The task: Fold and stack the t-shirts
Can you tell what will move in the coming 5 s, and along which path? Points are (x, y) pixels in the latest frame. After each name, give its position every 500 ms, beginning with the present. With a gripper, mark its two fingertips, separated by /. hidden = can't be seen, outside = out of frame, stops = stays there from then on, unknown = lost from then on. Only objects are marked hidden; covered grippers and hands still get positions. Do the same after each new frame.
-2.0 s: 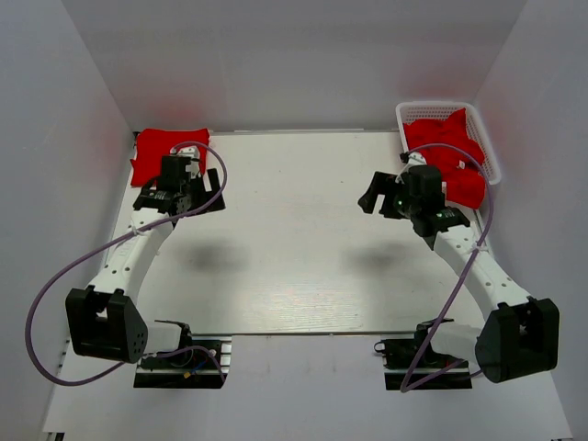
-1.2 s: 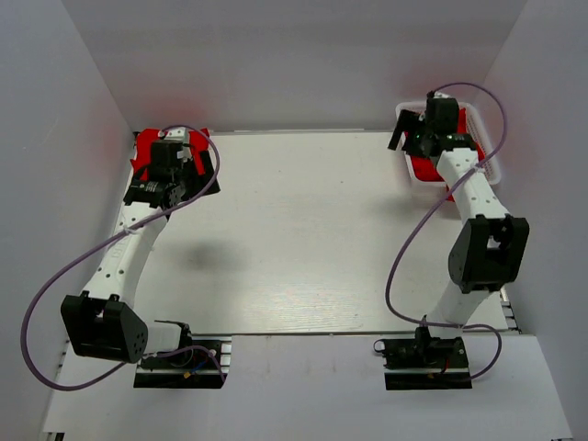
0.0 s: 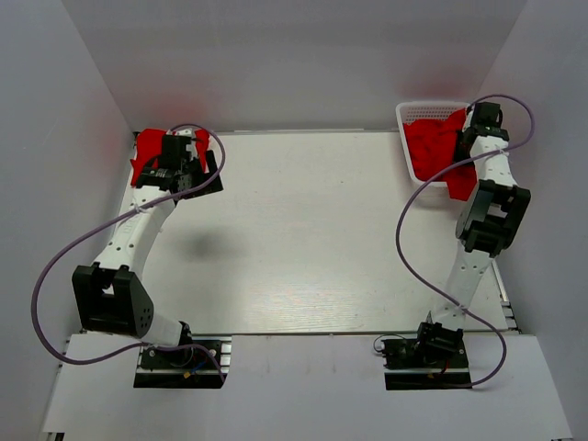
red t-shirt: (446, 156) (447, 147) (462, 120) (443, 106) (402, 120) (337, 174) (295, 220) (295, 237) stops
robot's left gripper: (189, 193)/(218, 186) (187, 192)/(217, 185) (186, 193)/(216, 186) (186, 193)/(216, 186) (184, 191)/(215, 184) (183, 194)/(214, 187) (182, 203)/(213, 196) (190, 216)/(219, 209) (202, 215)/(230, 209) (223, 217)/(247, 214) (225, 205)/(251, 200)
robot's right gripper: (460, 164)/(460, 164) (487, 101)/(487, 101) (519, 19)/(519, 19) outside outside (360, 10)/(360, 10) (297, 154)/(297, 154) (292, 226)/(309, 217) (325, 178)/(353, 172) (337, 193)/(365, 188) (332, 207)/(359, 202)

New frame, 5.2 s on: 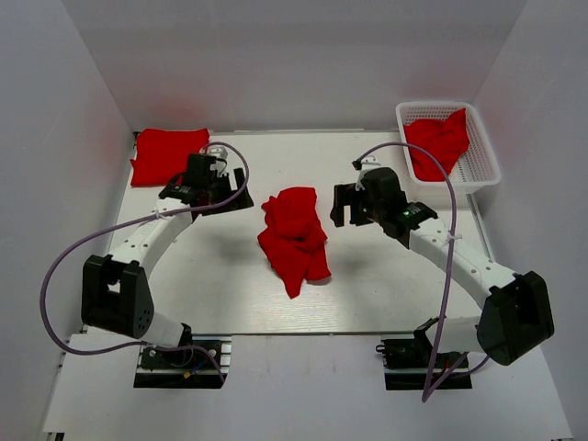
red t-shirt: (295, 237) (295, 237) (295, 237) (295, 237) (292, 230) (288, 206) (292, 161) (301, 157) (307, 183) (303, 200) (298, 198)
robot's left gripper: (226, 208)/(253, 203) (243, 203)/(271, 202) (263, 261)/(288, 265) (277, 270)/(289, 271) (282, 257)/(282, 257) (240, 189)/(240, 189) (184, 135)/(184, 135) (166, 113)/(166, 113) (185, 122)/(185, 122) (231, 147)/(231, 147) (228, 147)/(232, 147)
robot's right gripper: (332, 214)/(359, 210) (327, 222)/(352, 216) (313, 230)/(335, 223) (309, 235)/(321, 231) (314, 226)/(314, 226) (374, 164)/(374, 164) (445, 107)/(445, 107) (473, 106)/(473, 106) (459, 124)/(459, 124) (391, 157)/(391, 157) (373, 145)/(380, 145)

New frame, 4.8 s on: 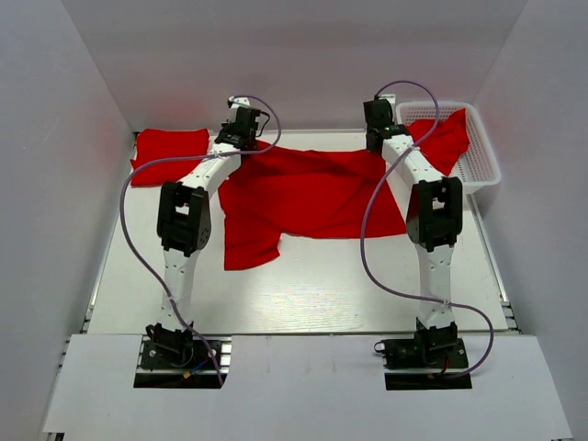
red t-shirt: (299, 198) (298, 198) (298, 198) (298, 198) (298, 198) (298, 198) (298, 198) (298, 199) (298, 199) (298, 197) (307, 179)
robot's left gripper: (231, 146)/(231, 146) (220, 143)/(245, 141) (209, 149)/(238, 146) (206, 251)/(236, 247) (214, 267)/(240, 262) (231, 262)/(232, 262) (232, 265)/(232, 265) (229, 269)/(229, 269) (226, 271)/(226, 271) (229, 250)/(229, 250) (210, 146)/(210, 146)
robot's right gripper: (382, 147)/(382, 147) (361, 143)/(386, 142) (372, 129)/(401, 130) (386, 213)/(415, 221) (387, 215)/(416, 224) (389, 218)/(418, 227) (389, 222)/(416, 231) (386, 213)/(411, 224) (388, 217)/(404, 225) (396, 218)/(396, 218) (422, 152)/(422, 152)

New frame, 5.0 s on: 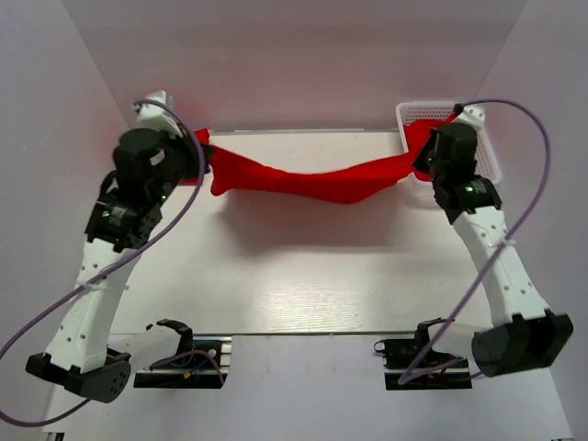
red t-shirt: (308, 179) (298, 184) (296, 228) (292, 256) (296, 268) (300, 245) (303, 234) (305, 238) (308, 244) (310, 247) (311, 248)
robot's left gripper: (210, 146)/(210, 146) (124, 98)/(124, 98) (24, 120)/(24, 120) (101, 79)/(101, 79) (226, 131)/(226, 131) (229, 140)/(229, 140) (229, 144)/(229, 144) (221, 165)/(221, 165) (218, 203)/(218, 203) (222, 233)/(222, 233) (227, 263)/(227, 263)
robot's right gripper: (423, 151)/(423, 151) (478, 113)/(478, 113) (549, 150)/(549, 150) (475, 153)/(475, 153) (395, 183)/(395, 183) (380, 155)/(380, 155) (383, 148)/(383, 148) (382, 152)/(382, 152) (388, 157)/(388, 157) (392, 175)/(392, 175) (393, 198)/(393, 198)

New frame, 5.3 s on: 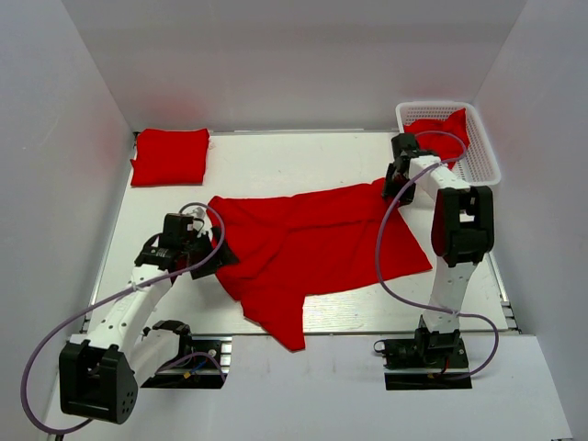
red t-shirt: (311, 248) (311, 248) (311, 248) (310, 246) (307, 231) (306, 218) stops
robot's left gripper: (218, 269)/(238, 261) (210, 231)/(237, 221) (218, 217)/(232, 211) (218, 213)/(224, 211) (222, 193)/(222, 193) (226, 176)/(226, 176) (215, 171)/(240, 165) (216, 220)/(243, 213) (239, 280)/(263, 276) (244, 288)/(260, 286) (255, 280)/(265, 278)
robot's right gripper: (388, 202)/(399, 205) (377, 187)/(403, 193) (354, 172)/(378, 176) (350, 182)/(373, 186) (359, 170)/(382, 178) (359, 161)/(381, 169) (354, 151)/(379, 152) (367, 195)/(395, 200) (392, 236)/(419, 249) (401, 247)/(428, 261) (405, 253)/(432, 266)

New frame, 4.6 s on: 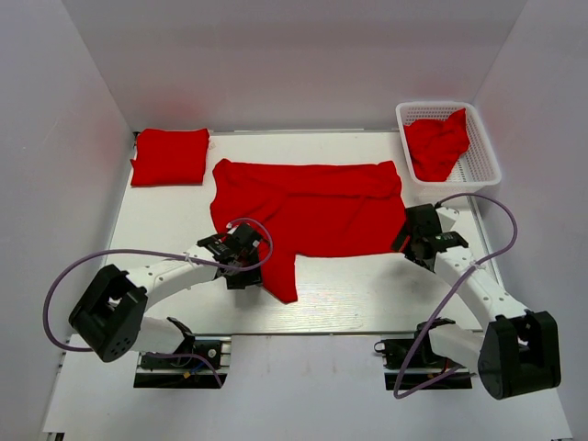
red t-shirt: (305, 217) (305, 217) (305, 217) (305, 217) (305, 217) (305, 217) (306, 214) (307, 207) (307, 201) (307, 198) (307, 196)
robot's left gripper: (245, 286)/(260, 284) (256, 281)/(265, 279) (262, 279)/(262, 279) (262, 272)/(262, 272) (261, 276)/(261, 276) (258, 278)/(258, 278) (269, 252)/(269, 252) (260, 219)/(260, 219) (251, 196)/(251, 196) (249, 189)/(249, 189) (248, 187)/(248, 187)
robot's right gripper: (402, 248)/(429, 263) (406, 252)/(433, 266) (399, 241)/(424, 255) (398, 241)/(416, 252) (403, 244)/(412, 250) (408, 246)/(408, 246) (409, 237)/(409, 237) (408, 217)/(408, 217) (406, 196)/(406, 196) (403, 184)/(403, 184) (400, 181)/(400, 181)

